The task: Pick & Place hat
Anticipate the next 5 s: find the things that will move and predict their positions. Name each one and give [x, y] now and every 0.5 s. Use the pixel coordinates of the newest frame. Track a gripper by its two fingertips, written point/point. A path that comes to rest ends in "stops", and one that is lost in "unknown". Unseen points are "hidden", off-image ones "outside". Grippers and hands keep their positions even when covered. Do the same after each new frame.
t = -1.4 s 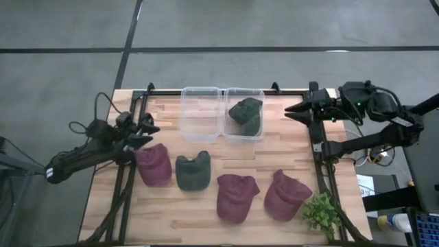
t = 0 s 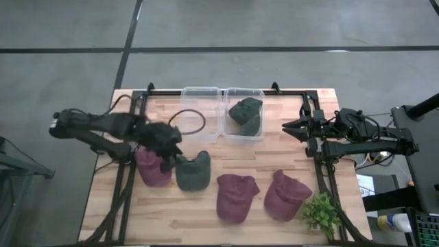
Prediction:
dark green cap: [193, 172] [193, 172] [193, 172] [193, 172] [193, 172] [193, 172] [193, 172] [193, 172] [193, 172] [196, 173] [206, 176]
robot's left gripper: [184, 154]/[185, 162] [186, 165]/[189, 173] [190, 169]/[193, 178] [194, 170]/[197, 179] [195, 164]/[198, 173] [191, 165]/[194, 173] [192, 164]/[195, 172] [190, 165]/[193, 174] [191, 167]/[193, 172] [195, 174]/[195, 174] [202, 178]/[202, 178]

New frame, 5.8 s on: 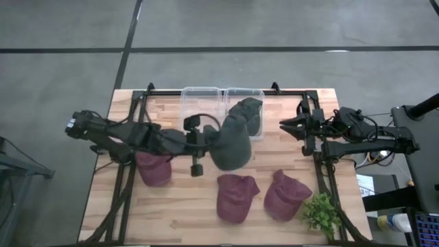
dark green cap: [229, 144] [235, 130] [237, 128] [235, 128] [234, 127] [231, 123] [230, 121] [230, 121] [230, 120] [231, 115] [236, 111]
robot's left gripper: [220, 142]/[220, 142] [227, 129]/[227, 129] [227, 128]/[227, 128] [227, 128]/[227, 128] [226, 127]/[226, 127] [226, 127]/[226, 127] [227, 126]/[227, 126] [227, 126]/[227, 126] [225, 122]/[227, 128] [216, 105]/[219, 113] [193, 108]/[196, 115]
robot's right gripper: [279, 127]/[279, 124] [267, 123]/[267, 116] [248, 127]/[245, 114] [235, 130]/[231, 117] [233, 129]/[228, 117] [232, 124]/[230, 120] [232, 122]/[232, 122] [233, 122]/[233, 122] [233, 121]/[233, 121] [235, 116]/[235, 116] [243, 103]/[243, 103]

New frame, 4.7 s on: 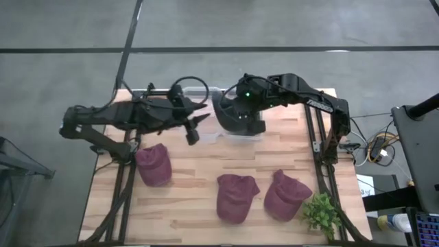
dark green cap: [232, 112] [239, 111] [244, 112] [244, 114] [244, 117] [244, 120] stops
robot's left gripper: [204, 103]/[208, 111] [189, 111]/[192, 118] [186, 115]/[189, 121] [187, 115]/[190, 121] [188, 116]/[190, 122] stops
robot's right gripper: [239, 111]/[239, 111] [244, 105]/[244, 105] [249, 113]/[249, 113] [245, 116]/[245, 116] [244, 122]/[244, 122] [241, 125]/[241, 125] [240, 124]/[240, 121] [246, 123]/[245, 116] [252, 116]/[252, 109] [273, 134]/[272, 127] [282, 163]/[281, 157]

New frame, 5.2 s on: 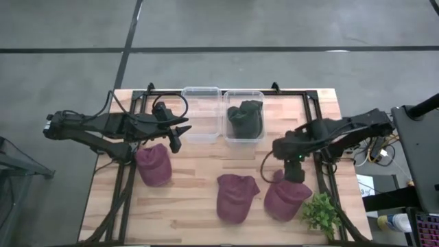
maroon cap: [285, 197] [285, 197] [285, 197] [285, 197] [285, 197] [286, 197] [281, 186] [274, 167] [266, 148] [244, 128] [224, 114]
robot's left gripper: [188, 118]/[191, 124] [188, 118]/[191, 124] [188, 118]/[191, 124] [188, 118]/[191, 124] [188, 118]/[191, 124] [188, 118]/[191, 124] [188, 118]/[191, 124] [188, 118]/[191, 124] [189, 118]/[192, 124] [190, 115]/[193, 121] [188, 106]/[191, 112]
robot's right gripper: [285, 169]/[285, 162] [290, 186]/[290, 178] [290, 190]/[290, 181] [289, 197]/[288, 188] [289, 202]/[288, 192] [288, 200]/[288, 193] [285, 193]/[285, 192] [287, 183]/[287, 183] [276, 156]/[276, 156] [253, 134]/[253, 133] [235, 118]/[235, 118]

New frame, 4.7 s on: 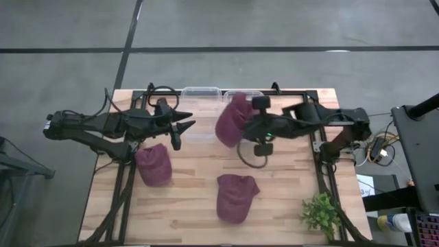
maroon cap: [235, 119] [217, 110] [213, 111] [209, 113] [209, 113] [209, 113] [209, 113] [210, 112] [209, 111] [206, 105] [204, 103]
robot's left gripper: [191, 112]/[193, 118] [187, 102]/[189, 109] [185, 97]/[188, 103] [185, 95]/[189, 100] [190, 100]/[193, 104] [182, 96]/[184, 100] [189, 101]/[192, 106] [197, 103]/[200, 108] [203, 110]/[203, 110] [201, 107]/[201, 107] [199, 99]/[199, 99]
robot's right gripper: [246, 125]/[246, 125] [229, 114]/[229, 114] [219, 111]/[219, 111] [217, 115]/[217, 115] [218, 116]/[218, 115] [218, 115]/[217, 115] [217, 115]/[217, 115] [217, 115]/[217, 115] [217, 117]/[217, 116] [221, 117]/[221, 115] [241, 118]/[241, 110]

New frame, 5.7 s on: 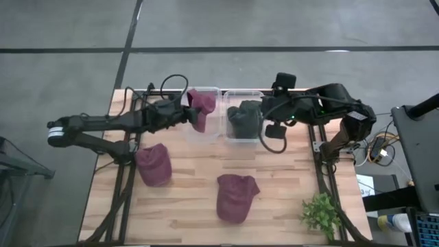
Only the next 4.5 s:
maroon cap: [201, 108] [205, 113] [206, 115] [206, 117] stops
robot's left gripper: [201, 105]/[201, 105] [207, 110]/[207, 110] [211, 112]/[211, 112] [208, 114]/[209, 114] [208, 113]/[210, 113] [200, 97]/[201, 98] [180, 117]/[181, 118] [173, 153]/[174, 154] [169, 165]/[170, 166] [166, 165]/[167, 165]

